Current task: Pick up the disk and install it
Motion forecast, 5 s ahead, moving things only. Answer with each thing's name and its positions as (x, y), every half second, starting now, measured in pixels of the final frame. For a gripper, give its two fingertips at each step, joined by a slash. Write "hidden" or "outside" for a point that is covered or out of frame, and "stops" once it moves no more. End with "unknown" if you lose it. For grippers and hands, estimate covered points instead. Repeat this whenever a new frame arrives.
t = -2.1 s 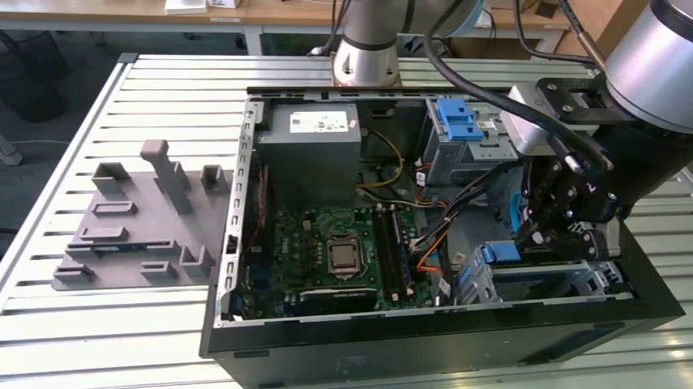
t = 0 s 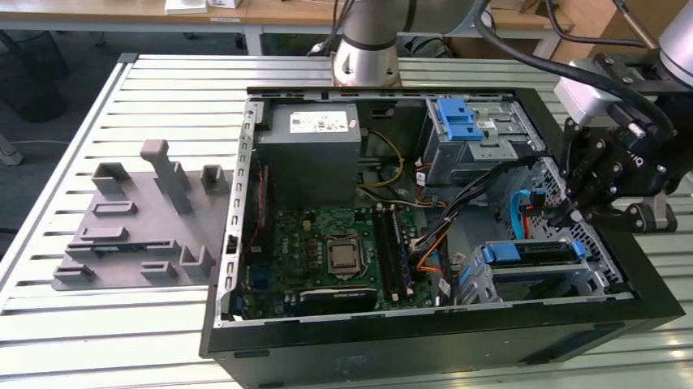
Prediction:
black robot gripper: (551, 224)/(548, 215) (550, 220)/(547, 212) (549, 216)/(545, 208) (548, 214)/(544, 206) (547, 214)/(544, 206) (545, 215)/(542, 207) (542, 215)/(540, 207) (540, 214)/(538, 206) (545, 218)/(542, 210) (550, 223)/(547, 214) (548, 223)/(545, 214)

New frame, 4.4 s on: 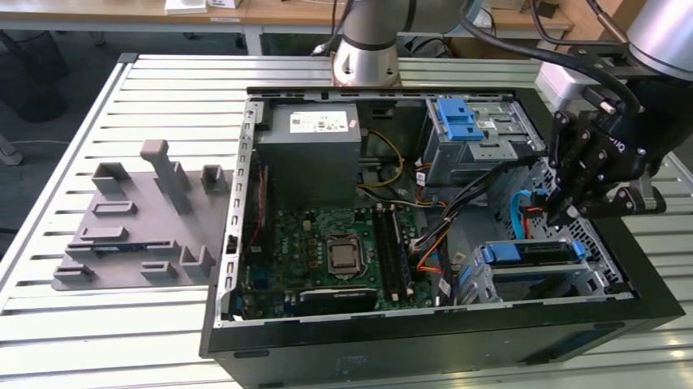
black robot gripper: (550, 223)/(547, 214) (549, 223)/(545, 214) (547, 224)/(544, 215) (546, 227)/(543, 219) (544, 231)/(542, 222) (542, 234)/(540, 226) (543, 237)/(541, 228) (544, 239)/(541, 230) stops

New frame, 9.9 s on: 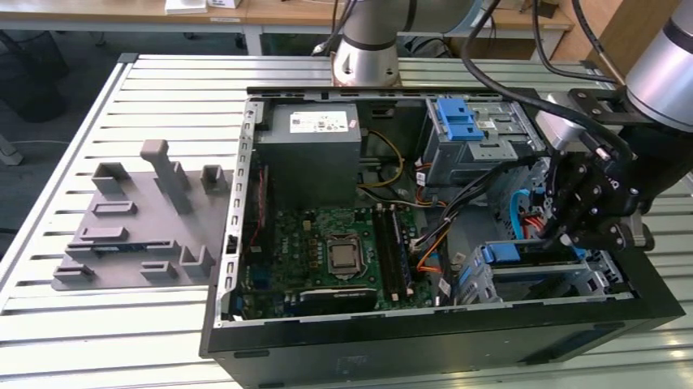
black robot gripper: (544, 247)/(541, 239) (550, 244)/(547, 235) (554, 243)/(549, 231) (554, 244)/(548, 229) (554, 244)/(548, 228) (554, 244)/(548, 228) (550, 243)/(544, 227) (544, 241)/(538, 226) (542, 238)/(536, 223) (541, 235)/(535, 220) (539, 230)/(533, 215)

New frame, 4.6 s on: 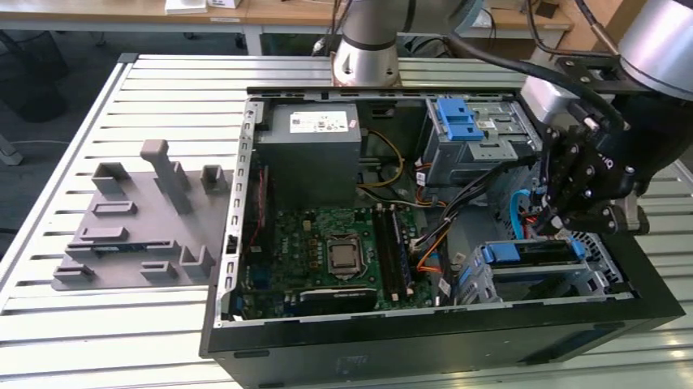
black robot gripper: (540, 234)/(535, 219) (538, 229)/(533, 215) (536, 224)/(530, 210) (533, 218)/(528, 205) (532, 212)/(526, 199) (531, 203)/(526, 190) (531, 194)/(525, 182) stops

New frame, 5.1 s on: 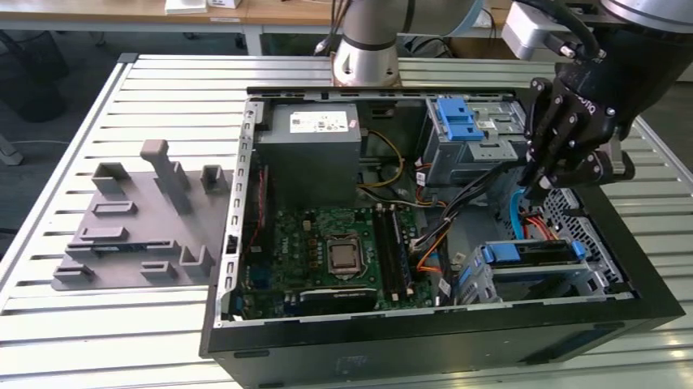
black robot gripper: (527, 198)/(520, 183) (526, 201)/(521, 190) (525, 204)/(521, 196) (524, 207)/(521, 200) (523, 212)/(519, 205) (521, 217)/(518, 210) (522, 224)/(519, 217) (523, 231)/(520, 223) (524, 236)/(521, 227) stops

